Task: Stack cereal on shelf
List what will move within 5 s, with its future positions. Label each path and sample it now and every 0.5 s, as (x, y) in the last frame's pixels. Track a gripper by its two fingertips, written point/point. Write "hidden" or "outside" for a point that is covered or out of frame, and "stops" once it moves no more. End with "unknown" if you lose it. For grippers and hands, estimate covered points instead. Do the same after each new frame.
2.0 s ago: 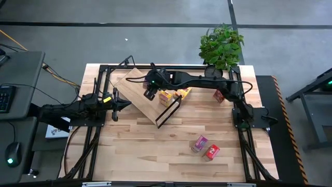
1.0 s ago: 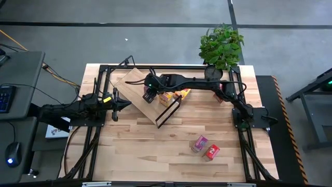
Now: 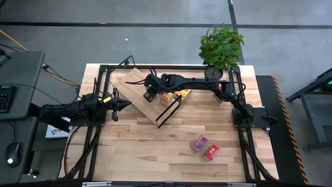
yellow cereal box: (182, 91) (182, 91) (183, 91) (183, 91) (183, 91) (183, 91) (183, 91) (183, 92) (194, 97) (200, 101) (200, 101)
robot's right gripper: (150, 90)/(154, 86) (148, 91)/(153, 85) (159, 89)/(163, 81) (181, 79)/(184, 71) (190, 90)/(195, 84) (189, 93)/(194, 88) (186, 92)/(186, 92) (182, 96)/(183, 96) (196, 101)/(196, 101) (196, 97)/(196, 97) (202, 91)/(202, 91)

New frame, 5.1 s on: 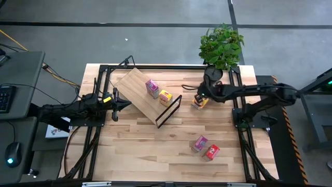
robot's right gripper: (204, 89)/(204, 89) (201, 92)/(201, 92) (191, 100)/(191, 100) (189, 112)/(189, 112) (193, 116)/(193, 116) (198, 109)/(198, 109) (202, 105)/(202, 105) (205, 103)/(205, 103) (205, 104)/(205, 104) (206, 108)/(206, 108) (204, 108)/(204, 108)

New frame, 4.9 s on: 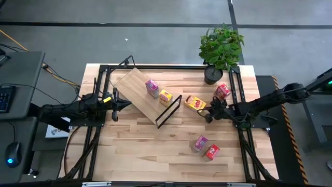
yellow cereal box: (195, 103) (194, 104) (194, 104) (194, 104) (194, 105) (195, 105) (195, 105) (204, 110) stops
robot's right gripper: (206, 108)/(206, 108) (199, 106)/(199, 106) (203, 105)/(203, 105) (201, 107)/(201, 107) (201, 108)/(201, 108) (199, 111)/(199, 111) (199, 113)/(199, 113) (202, 116)/(202, 116) (201, 116)/(201, 116) stops

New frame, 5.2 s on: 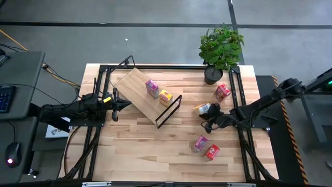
robot's left gripper: (132, 103)/(132, 103) (132, 103)/(132, 103) (132, 103)/(132, 103) (132, 103)/(132, 103) (132, 103)/(132, 103) (132, 103)/(132, 103) (132, 103)/(132, 103) (132, 103)/(132, 103) (132, 102)/(132, 102) (124, 92)/(124, 92) (129, 85)/(129, 90)
robot's right gripper: (199, 116)/(199, 116) (199, 115)/(199, 115) (198, 114)/(198, 111) (198, 111)/(200, 105) (200, 107)/(203, 98) (200, 109)/(200, 98) (201, 110)/(200, 100) (202, 108)/(202, 104) (202, 106)/(202, 102) (194, 103)/(193, 99) (181, 100)/(181, 96)

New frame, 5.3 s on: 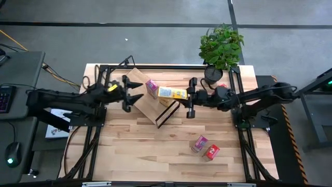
yellow cereal box: (173, 93) (169, 92) (165, 90) (163, 88) (162, 88) (154, 99) (148, 107) (153, 107) (157, 106) (158, 105) (159, 104)
robot's left gripper: (144, 84)/(144, 94) (159, 84)/(159, 95) (160, 84)/(159, 96) (160, 85)/(160, 91) (161, 82)/(161, 87) (149, 94)/(149, 99) (152, 106)/(151, 110) (157, 107)/(156, 111) (160, 105)/(159, 109) (161, 102)/(160, 109) (162, 100)/(160, 108)
robot's right gripper: (174, 97)/(174, 93) (167, 92)/(168, 88) (165, 92)/(166, 88) (163, 94)/(164, 88) (167, 95)/(169, 84) (181, 96)/(182, 84) (181, 98)/(183, 87) stops

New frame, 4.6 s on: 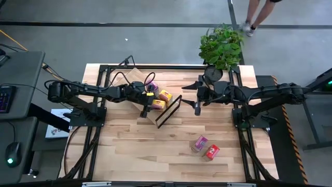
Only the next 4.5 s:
robot's left gripper: (162, 102)/(160, 109) (162, 100)/(161, 107) (156, 99)/(155, 104) (150, 111)/(150, 111) (156, 111)/(156, 111) (155, 106)/(155, 106) (153, 106)/(153, 106) (147, 100)/(147, 100) stops
robot's right gripper: (180, 99)/(181, 89) (180, 99)/(181, 88) (180, 99)/(181, 88) (180, 99)/(181, 88) (180, 99)/(181, 88) (180, 99)/(181, 88) (181, 96)/(184, 85) (210, 84)/(218, 79) (219, 88)/(226, 83) (220, 90)/(227, 85)

